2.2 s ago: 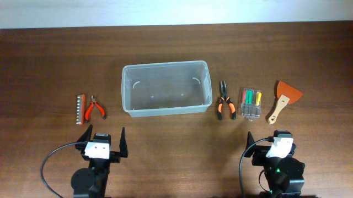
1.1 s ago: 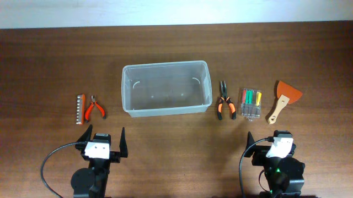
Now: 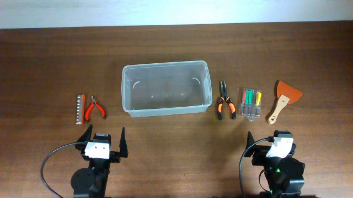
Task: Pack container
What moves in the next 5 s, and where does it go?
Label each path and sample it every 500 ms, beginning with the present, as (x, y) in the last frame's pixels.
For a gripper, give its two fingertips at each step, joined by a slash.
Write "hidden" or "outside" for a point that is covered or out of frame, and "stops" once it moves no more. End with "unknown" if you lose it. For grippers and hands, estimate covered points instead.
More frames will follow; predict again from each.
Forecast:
left gripper: (91, 125)/(124, 127) (79, 111)/(113, 112) (60, 79)/(90, 77) (52, 69)/(76, 66) (57, 73)/(81, 70) stops
right gripper: (249, 131)/(279, 132) (247, 123)/(278, 123) (254, 103)/(282, 102) (272, 78)/(297, 81) (296, 93)/(317, 106) (290, 95)/(310, 109) (279, 94)/(300, 107) (274, 91)/(297, 105) (276, 93)/(295, 105) (279, 95)/(292, 103) (281, 95)/(292, 101)

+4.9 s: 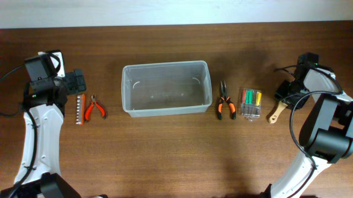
orange scraper with wooden handle: (286, 101) (290, 96) (294, 91) (287, 60) (185, 51) (173, 81) (173, 89) stops
right gripper: (281, 96)/(291, 102) (284, 90)/(295, 97) (288, 85)/(299, 91) (283, 57)/(293, 61) (185, 58)/(192, 52) (175, 86)/(177, 79) (176, 93)/(176, 84) (212, 55)/(229, 52) (285, 59)/(307, 67) (261, 73)/(286, 79) (246, 85)/(272, 89)

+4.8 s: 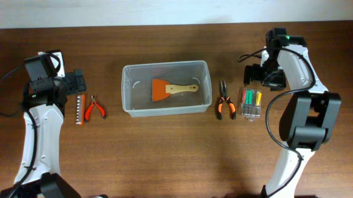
clear case of coloured screwdrivers: (251, 103) (251, 103) (252, 105) (253, 106) (250, 90) (230, 82) (201, 88) (184, 93) (186, 99) stops
right gripper: (247, 81)/(274, 86) (244, 90)/(269, 94) (245, 94)/(265, 99) (246, 95)/(263, 99) (242, 80)/(259, 82) (222, 78)/(236, 74) (194, 90)/(200, 80) (180, 90)/(183, 76) (186, 70)/(195, 58) (231, 65)/(254, 64) (233, 83)/(258, 85)

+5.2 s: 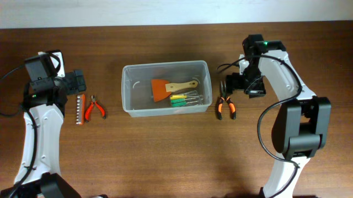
orange and black long-nose pliers: (226, 102) (226, 102) (226, 102) (226, 101) (228, 98) (228, 90) (211, 61) (160, 82) (148, 90) (151, 102) (151, 102)
right gripper: (229, 90)/(254, 93) (224, 96)/(246, 97) (227, 104)/(243, 105) (229, 104)/(240, 104) (231, 103)/(239, 103) (232, 96)/(240, 96) (217, 68)/(224, 67) (170, 81)/(173, 75) (160, 89)/(161, 83) (163, 96)/(164, 80) (219, 71)/(232, 67)

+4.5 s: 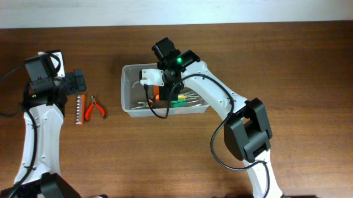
left gripper: (57, 73)/(81, 70) (59, 74)/(82, 72) (63, 77)/(86, 75) (73, 86)/(98, 82) (81, 96)/(105, 92) (89, 107)/(113, 101) (93, 107)/(107, 103) (94, 107)/(105, 104) (93, 106)/(103, 103) (91, 55)/(101, 54) (142, 76)/(147, 70)
right gripper: (163, 97)/(164, 80) (223, 69)/(237, 66) (274, 48)/(299, 57) (288, 56)/(314, 67) (287, 58)/(313, 69) stops

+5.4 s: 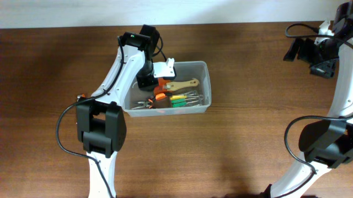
orange socket rail: (81, 109) (81, 109) (81, 109) (81, 109) (81, 109) (78, 104) (76, 100) (73, 95) (99, 91) (125, 87) (146, 84)
left gripper: (148, 89)/(151, 81) (139, 86)/(153, 76) (101, 85)/(115, 73) (86, 93)/(101, 86) (72, 100)/(87, 99) (71, 96)/(84, 95) (70, 91)/(80, 91) (69, 87)/(77, 86) (96, 87)/(100, 83) (123, 86)/(124, 79) (145, 86)/(143, 75)

